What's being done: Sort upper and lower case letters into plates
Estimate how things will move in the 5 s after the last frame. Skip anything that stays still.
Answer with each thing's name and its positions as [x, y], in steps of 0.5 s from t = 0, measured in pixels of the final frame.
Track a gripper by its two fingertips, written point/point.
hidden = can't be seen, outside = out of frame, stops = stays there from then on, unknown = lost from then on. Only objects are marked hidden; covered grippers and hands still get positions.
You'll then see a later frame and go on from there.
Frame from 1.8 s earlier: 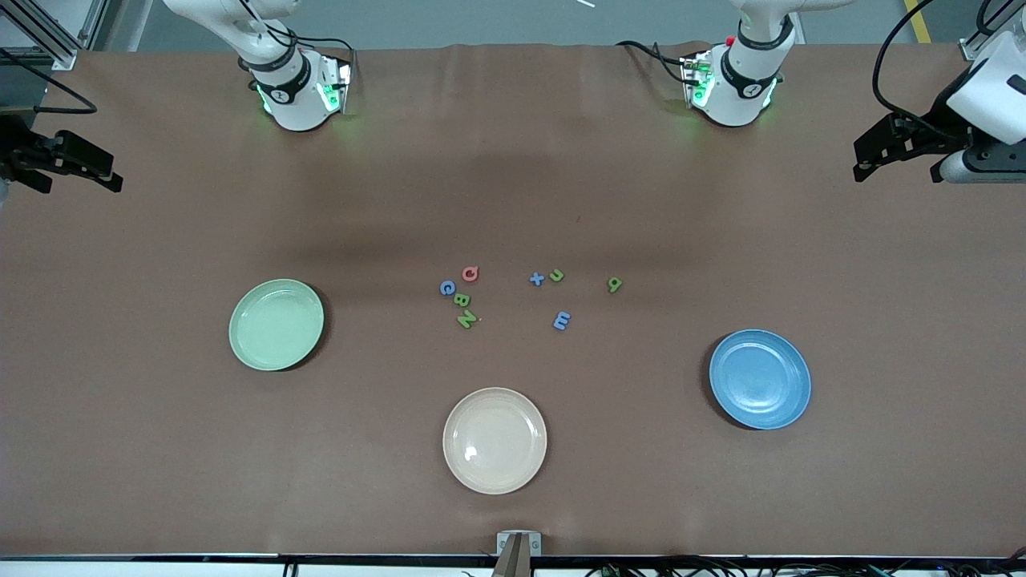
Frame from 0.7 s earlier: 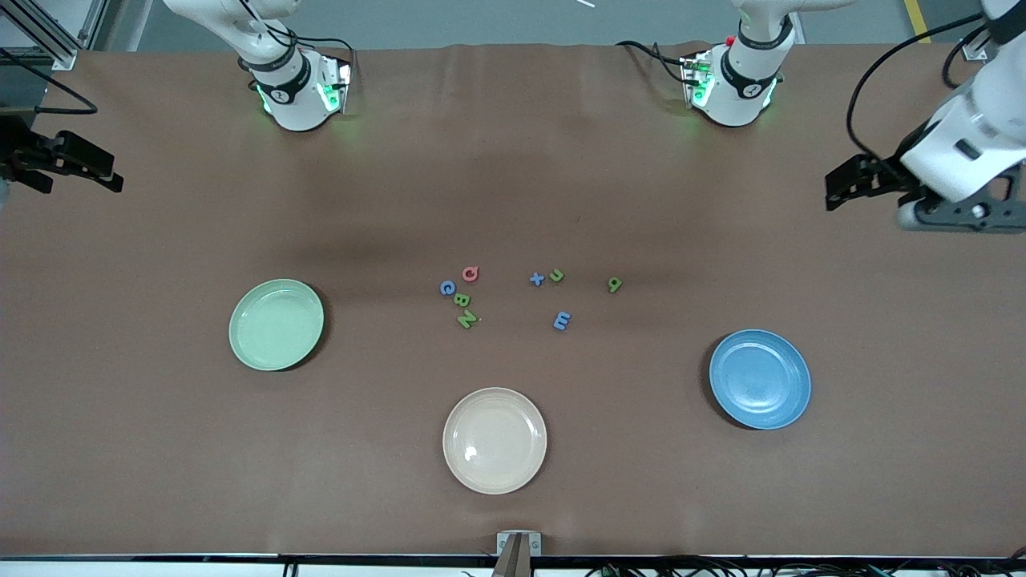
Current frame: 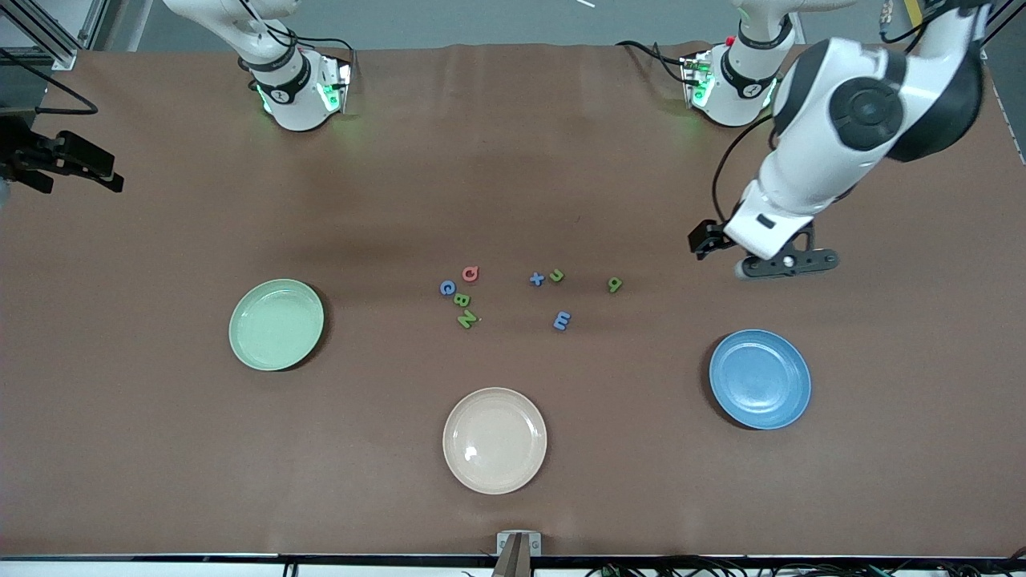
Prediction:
green letter p: [614, 284] [614, 284] [614, 284] [614, 284] hidden hidden hidden hidden [627, 309] hidden hidden
robot's left gripper: [700, 256]/[752, 250] [650, 266]/[695, 260] [618, 271]/[656, 265] [606, 274]/[641, 268] [603, 279]/[633, 275] [601, 281]/[628, 278] [602, 283]/[625, 280] [607, 287]/[620, 285] [622, 306]/[634, 304] [675, 346]/[687, 341] [753, 370]/[767, 364]
robot's right gripper: [55, 188]/[120, 186] [54, 187]/[119, 186] [46, 187]/[112, 185] [64, 211]/[127, 210] [108, 267]/[165, 270] [235, 291]/[279, 313] [320, 310]/[357, 337] [379, 313]/[412, 340] [417, 318]/[448, 345] [437, 322]/[466, 346] [449, 321]/[477, 343]

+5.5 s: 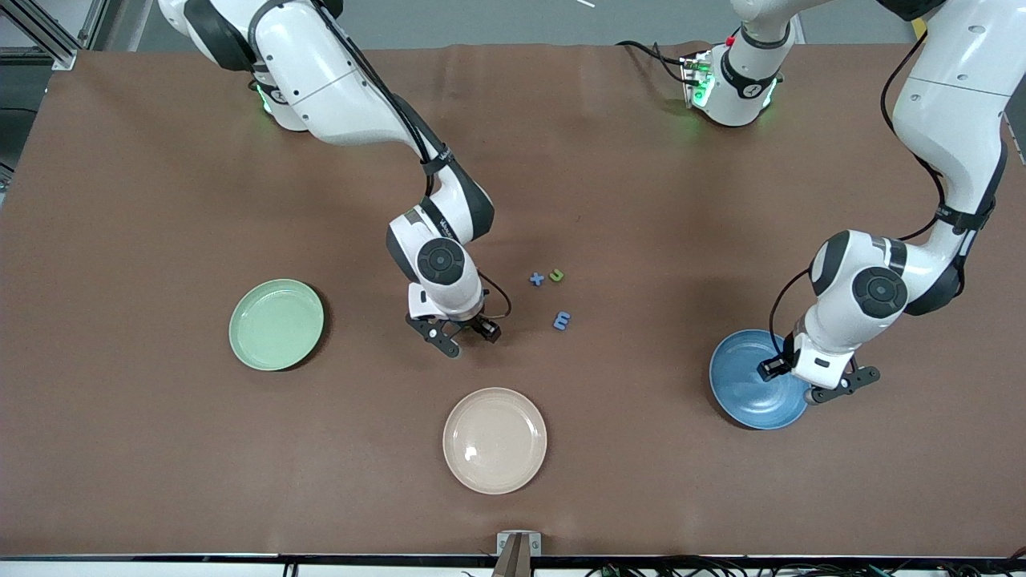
green letter N: hidden hidden hidden hidden [363, 341] [276, 325] [279, 309] [281, 306] hidden hidden [281, 306]
robot's left gripper: [766, 378]/[787, 369] [738, 387]/[778, 373] [651, 369]/[690, 353] [590, 344]/[625, 324] [557, 333]/[588, 307] [550, 334]/[575, 305] [552, 332]/[571, 309] [568, 341]/[579, 327] [632, 367]/[646, 353] [707, 380]/[723, 368] [741, 380]/[757, 368]
robot's right gripper: [460, 313]/[488, 334] [458, 315]/[483, 332] [461, 318]/[474, 327] [449, 323]/[462, 332] [348, 337]/[363, 346] [269, 327]/[284, 333] [275, 314]/[289, 319] [277, 306]/[291, 311] [265, 304]/[287, 312] [303, 304]/[338, 321] [395, 282]/[434, 296]

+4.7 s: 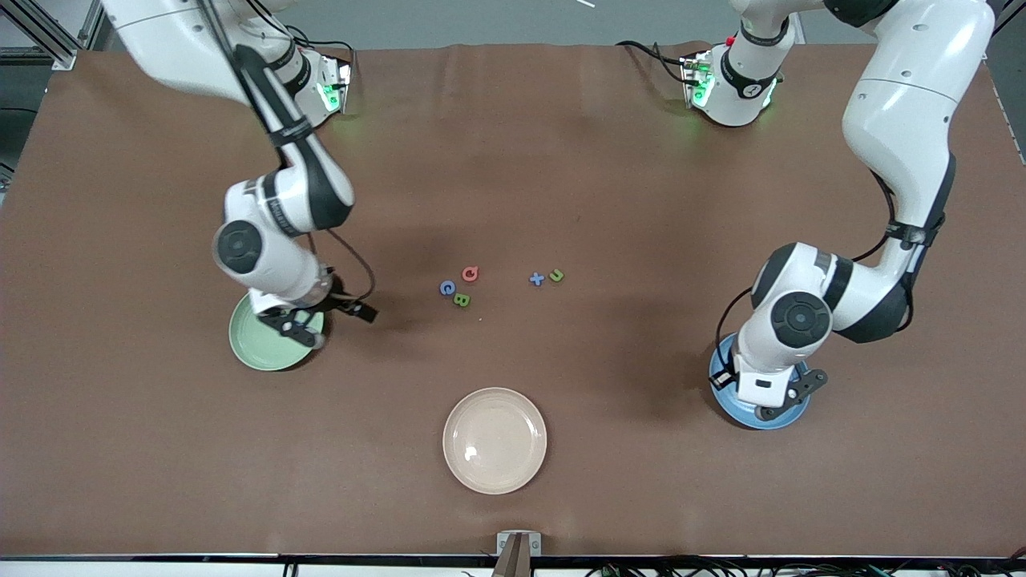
robot's left gripper: [725, 380]/[742, 368] [747, 381]/[764, 369] [718, 383]/[752, 358] [643, 352]/[674, 323] [588, 321]/[611, 292] [561, 299]/[579, 274] [546, 284]/[562, 263] [548, 282]/[561, 265] [552, 279]/[558, 270] [584, 311]/[591, 302] [667, 347]/[676, 339]
robot's right gripper: [338, 298]/[374, 315] [414, 282]/[452, 296] [435, 296]/[468, 309] [441, 304]/[471, 315] [445, 306]/[470, 315] [452, 301]/[476, 310] [455, 300]/[477, 308] [455, 300]/[472, 306] [449, 308]/[462, 314] [363, 329]/[378, 335] [270, 338]/[286, 342]

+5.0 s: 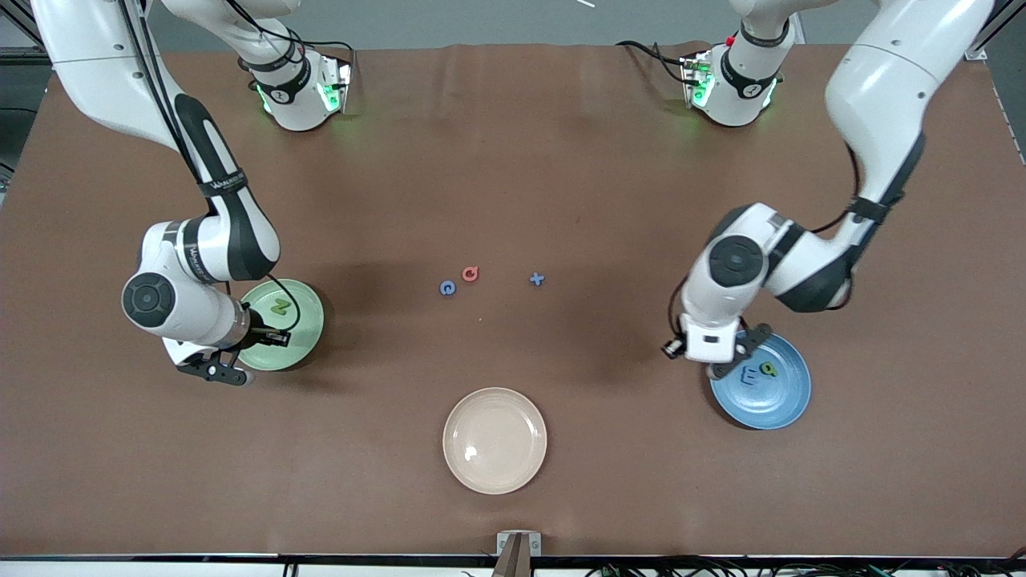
blue letter x: [537, 279] [537, 279] [537, 279] [537, 279] [537, 279] hidden hidden hidden hidden hidden [712, 370]
robot's left gripper: [677, 350]/[686, 342] [733, 363]/[743, 356] [724, 370]/[750, 352] [660, 352]/[693, 327] [571, 313]/[600, 287] [538, 291]/[559, 268] [532, 289]/[548, 268] [535, 285]/[542, 276] [576, 331]/[583, 321] [659, 359]/[668, 350] [717, 371]/[727, 364]
robot's right gripper: [269, 338]/[285, 342] [285, 329]/[299, 332] [288, 324]/[304, 327] [275, 319]/[316, 330] [351, 296]/[389, 315] [396, 289]/[430, 312] [412, 295]/[443, 317] [428, 291]/[452, 308] [433, 286]/[455, 301] [440, 289]/[455, 300] [448, 284]/[459, 292]

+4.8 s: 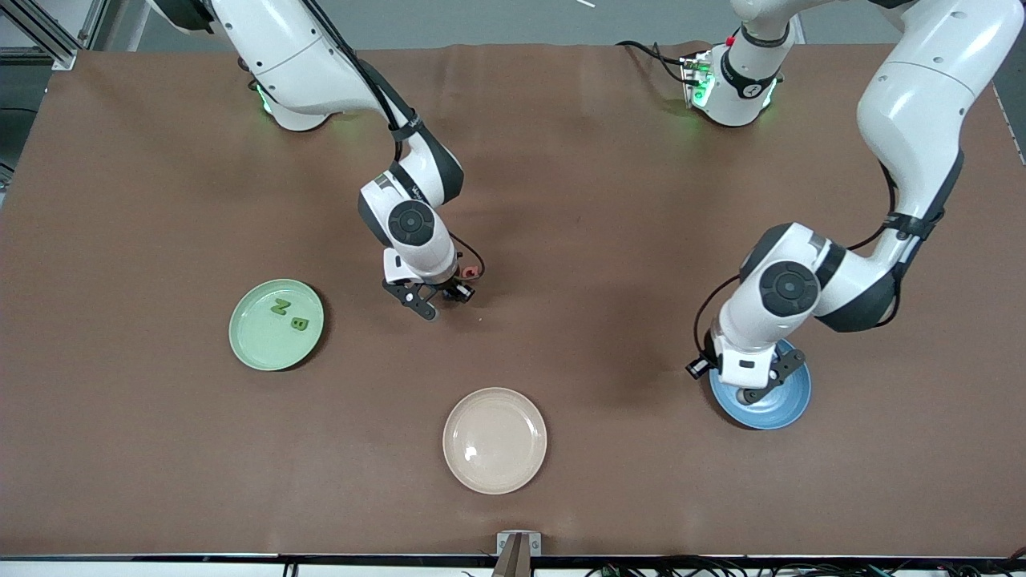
blue letter x: [697, 367] [729, 373] hidden hidden hidden [728, 378] stops
robot's left gripper: [700, 369]/[709, 362] [732, 373]/[742, 366] [730, 378]/[745, 367] [725, 389]/[760, 364] [730, 390]/[769, 369] [754, 384]/[800, 370] [778, 373]/[831, 364] [799, 356]/[859, 348] [806, 332]/[871, 328] [833, 296]/[898, 292] [848, 242]/[916, 241]
robot's right gripper: [444, 285]/[459, 295] [446, 284]/[457, 292] [369, 312]/[382, 319] [265, 328]/[279, 332] [240, 331]/[254, 334] [249, 331]/[263, 334] [247, 323]/[284, 334] [367, 295]/[402, 315] [434, 265]/[466, 288] [443, 265]/[473, 289] [455, 264]/[479, 283]

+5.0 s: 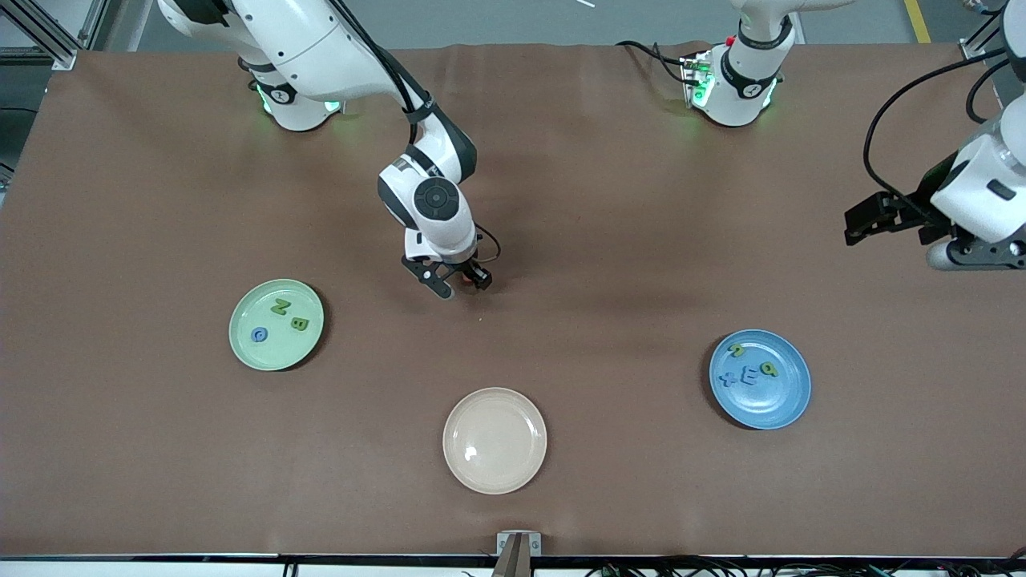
robot's left gripper: [850, 238]/[918, 237] [859, 205]/[928, 204] [858, 203]/[927, 204] [855, 202]/[925, 203] stops
robot's right gripper: [456, 264]/[479, 283] [466, 270]/[478, 279] [455, 283]/[466, 293] [387, 303]/[400, 312] [291, 315]/[306, 322] [253, 322]/[267, 328] [263, 325]/[277, 330] [268, 326]/[282, 330] [266, 328]/[288, 335] [242, 325]/[281, 337] [170, 299]/[220, 306]

